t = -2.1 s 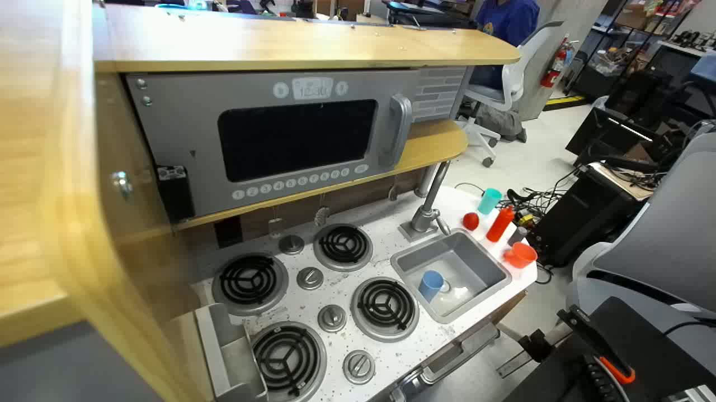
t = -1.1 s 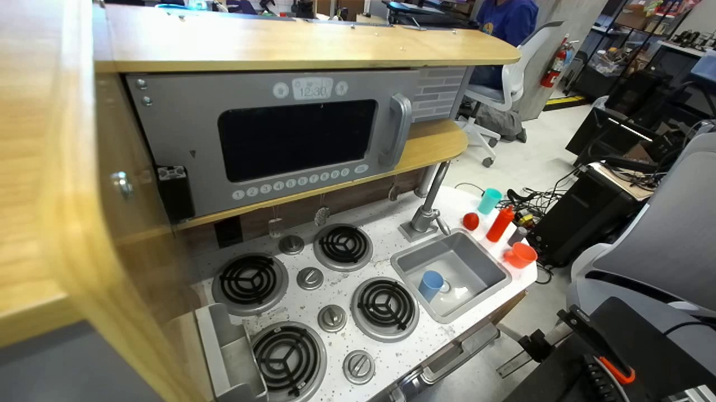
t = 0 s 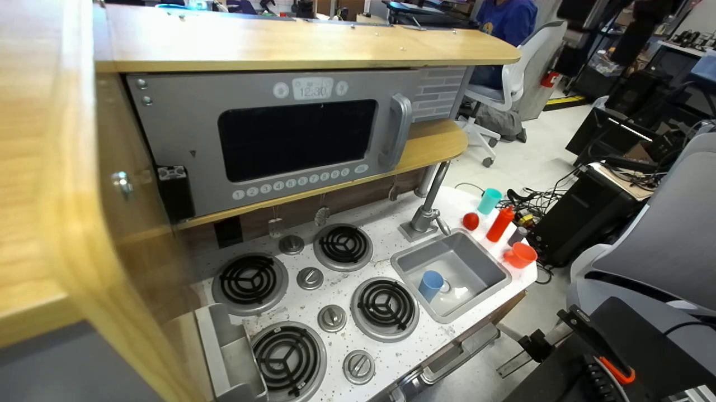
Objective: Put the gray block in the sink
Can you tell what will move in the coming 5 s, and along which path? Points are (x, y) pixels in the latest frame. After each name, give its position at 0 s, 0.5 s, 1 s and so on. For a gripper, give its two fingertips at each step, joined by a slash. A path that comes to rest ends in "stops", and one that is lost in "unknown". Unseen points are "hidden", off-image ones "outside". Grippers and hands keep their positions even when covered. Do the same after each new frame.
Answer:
gripper: (621, 61)/(570, 71) (583, 127)/(544, 137) (570, 170)/(535, 181) (580, 183)/(546, 195) (580, 197)/(550, 209) (581, 214)/(554, 227) (574, 211)/(550, 224) (559, 214)/(537, 229) (552, 219)/(530, 233) (540, 222)/(519, 237) (534, 224)/(513, 240)

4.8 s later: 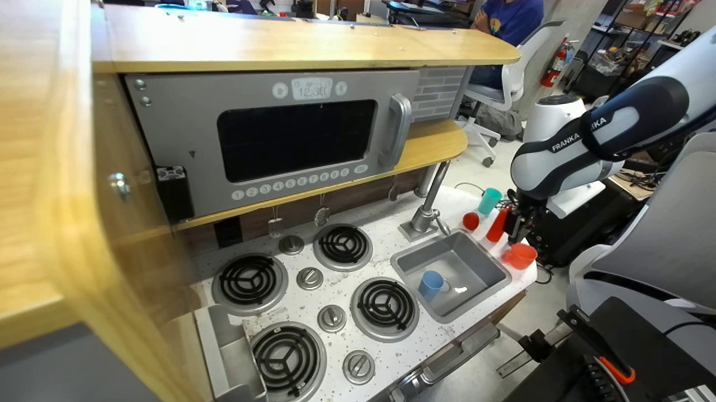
gray block: (518, 236) (518, 236) (518, 236) (517, 235) (515, 235) (512, 237) (501, 239) (481, 250) (466, 258) (458, 262) (450, 266)
gripper: (535, 225)/(514, 240) (535, 221)/(513, 237) (536, 223)/(514, 239) (529, 232)/(514, 243) (515, 235)/(508, 240) (519, 240)/(511, 245) (504, 237)/(495, 243) (484, 252)/(476, 258) (469, 259)/(461, 265) (466, 263)/(457, 267) (454, 268)/(445, 272)

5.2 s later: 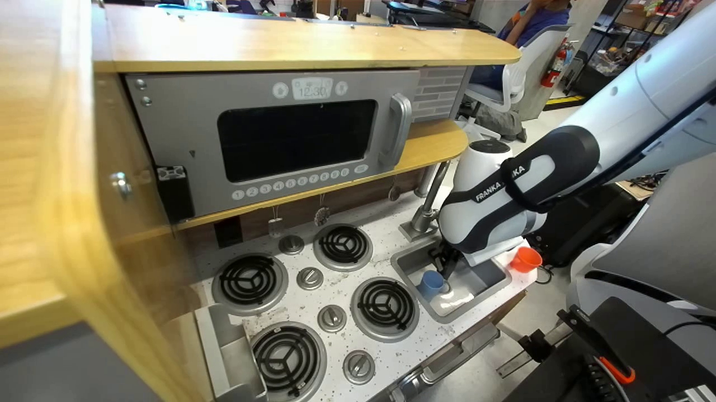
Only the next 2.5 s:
gripper: (450, 268)/(441, 272) (455, 265)/(436, 274) (459, 260)/(433, 273) (467, 249)/(440, 260) (488, 233)/(460, 244) (521, 186)/(491, 191)

